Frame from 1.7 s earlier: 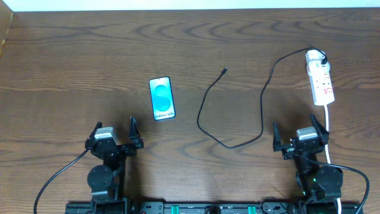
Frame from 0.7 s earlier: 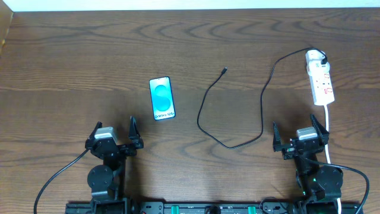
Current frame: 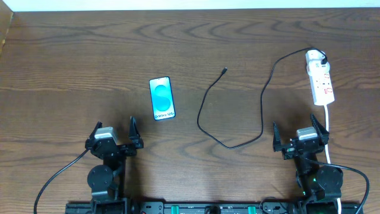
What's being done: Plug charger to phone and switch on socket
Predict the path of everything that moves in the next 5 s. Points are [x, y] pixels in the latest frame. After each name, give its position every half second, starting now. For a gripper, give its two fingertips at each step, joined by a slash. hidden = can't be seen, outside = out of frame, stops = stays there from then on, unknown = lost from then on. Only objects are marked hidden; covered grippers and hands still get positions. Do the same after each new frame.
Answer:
robot's left gripper: [101, 123]/[132, 120] [101, 123]/[132, 120] [101, 123]/[132, 120] [101, 123]/[132, 120] [101, 123]/[132, 120] [102, 122]/[134, 120] [102, 114]/[134, 113] [103, 94]/[136, 93] [112, 68]/[143, 65] [133, 73]/[161, 72] [138, 88]/[165, 84]

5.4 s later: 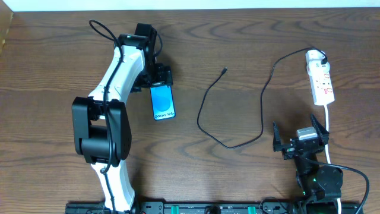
robot's left gripper: [141, 89]/[168, 85] [148, 91]/[174, 87] [147, 98]/[172, 95] [148, 100]/[173, 95] [152, 104]/[177, 100] [151, 100]/[176, 95] [153, 99]/[174, 95] [153, 99]/[174, 95] [153, 99]/[173, 95] [152, 105]/[172, 102] [152, 105]/[172, 102]

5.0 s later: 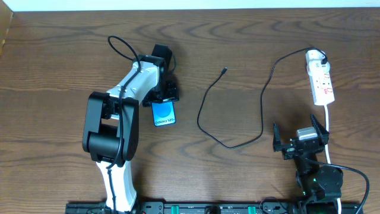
blue-screen smartphone: [162, 105] [162, 105] [162, 105] [162, 106] [163, 106] [162, 98] [164, 89] [167, 84] [173, 92] [175, 95] [175, 95]
robot's left gripper: [152, 105]/[172, 102] [152, 105]/[172, 102] [151, 106]/[173, 102] [150, 110]/[174, 104] [154, 109]/[172, 104] [153, 103]/[172, 98] [158, 91]/[176, 81] [161, 83]/[174, 70] [159, 81]/[171, 68] [155, 84]/[174, 65] [162, 82]/[187, 72]

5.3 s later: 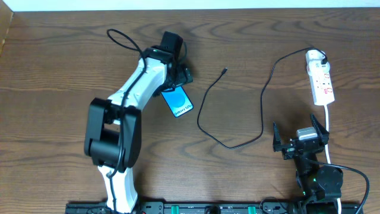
blue-screen smartphone: [175, 95] [175, 95] [175, 95] [172, 99] [170, 103] [169, 105] [169, 105] [167, 105] [166, 106] [166, 105] [164, 110]
robot's left gripper: [161, 90]/[185, 81] [159, 95]/[182, 85] [161, 94]/[184, 84] [165, 97]/[188, 88] [162, 104]/[185, 95] [150, 100]/[173, 89] [155, 107]/[177, 95] [156, 110]/[177, 98] [158, 108]/[176, 99] [157, 107]/[175, 100] [154, 112]/[173, 106]

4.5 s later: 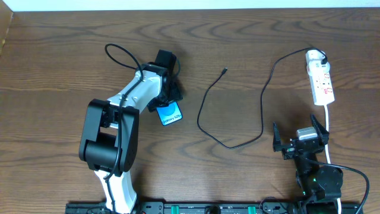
blue-screen smartphone: [166, 105] [164, 110] [167, 106] [171, 106] [169, 100] [167, 93] [172, 87] [179, 81] [185, 77] [188, 75] [189, 74]
robot's left gripper: [157, 107]/[175, 100] [154, 112]/[173, 106] [157, 108]/[176, 102] [163, 107]/[181, 100] [156, 102]/[173, 92] [158, 97]/[171, 84] [168, 92]/[177, 75] [178, 87]/[183, 67] [184, 87]/[186, 65] [186, 87]/[187, 64] [187, 86]/[188, 64]

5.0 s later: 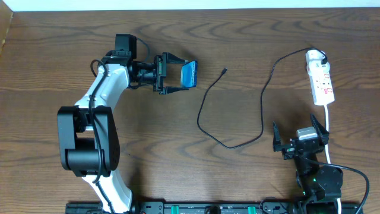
blue-screen smartphone: [189, 74] [189, 74] [193, 77] [192, 78] [192, 77] [190, 78] [183, 79] [179, 80] stops
robot's left gripper: [187, 86]/[188, 64] [188, 87]/[188, 64] [191, 89]/[192, 66] [190, 88]/[192, 66] [190, 88]/[192, 66] [189, 88]/[191, 66] [179, 88]/[185, 68] [176, 88]/[183, 69] stops
robot's right gripper: [275, 124]/[309, 116] [275, 124]/[309, 116] [275, 124]/[309, 116] [275, 124]/[309, 116] [275, 124]/[309, 116] [275, 124]/[309, 116] [271, 124]/[303, 115] [261, 106]/[289, 95] [225, 88]/[244, 79] [201, 82]/[220, 77] [183, 80]/[199, 78]

